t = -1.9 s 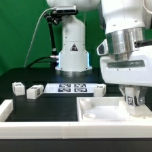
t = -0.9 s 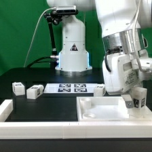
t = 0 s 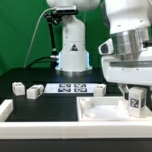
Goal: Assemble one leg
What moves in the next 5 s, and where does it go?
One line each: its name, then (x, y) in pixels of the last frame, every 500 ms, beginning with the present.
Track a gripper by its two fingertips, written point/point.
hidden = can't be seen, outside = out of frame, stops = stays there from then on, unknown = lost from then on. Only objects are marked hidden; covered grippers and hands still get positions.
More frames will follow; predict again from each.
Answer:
white table leg with tags: (137, 102) (137, 102) (136, 102) (134, 102) (135, 102) (137, 102) (137, 102) (136, 102) (136, 102) (137, 102) (139, 103)
gripper: (131, 100)/(151, 103) (125, 102)/outside (131, 102)/(144, 102) (130, 102)/(141, 102) (135, 101)/(140, 104) (141, 101)/(137, 104) (142, 101)/(138, 105) (138, 100)/(140, 107) (132, 101)/(151, 105) (129, 102)/outside (132, 103)/(151, 103)

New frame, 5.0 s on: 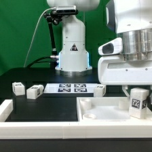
white table leg with tags: (139, 103) (136, 104) (136, 103) stops
gripper: (132, 103)/(151, 103) (134, 103)/(146, 103) (136, 102)/(143, 104) (143, 101)/(143, 104) (141, 100)/(146, 105) (132, 101)/outside (122, 101)/(151, 100) (122, 102)/(150, 100) (129, 101)/outside (130, 102)/(151, 99) (136, 101)/(146, 100)

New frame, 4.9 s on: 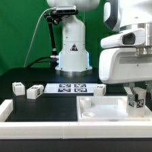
white table leg with tags: (136, 102) (136, 103) (136, 103) (136, 103) (138, 104) (138, 104) (138, 104) (137, 104) (136, 104) (133, 104) (125, 104)
white square tabletop: (113, 110) (113, 110) (113, 111) (114, 111) (114, 111) (113, 111) (113, 111) (113, 111) (113, 111) (110, 110) (103, 109)
gripper: (136, 101)/(145, 100) (132, 101)/(144, 101) (128, 101)/(141, 101) (128, 100)/(136, 101) (131, 99)/(132, 101) (129, 98)/(133, 102) (122, 99)/(142, 101) (121, 99)/(150, 99) (121, 100)/(150, 99) (129, 100)/(142, 100) (121, 99)/(134, 100)

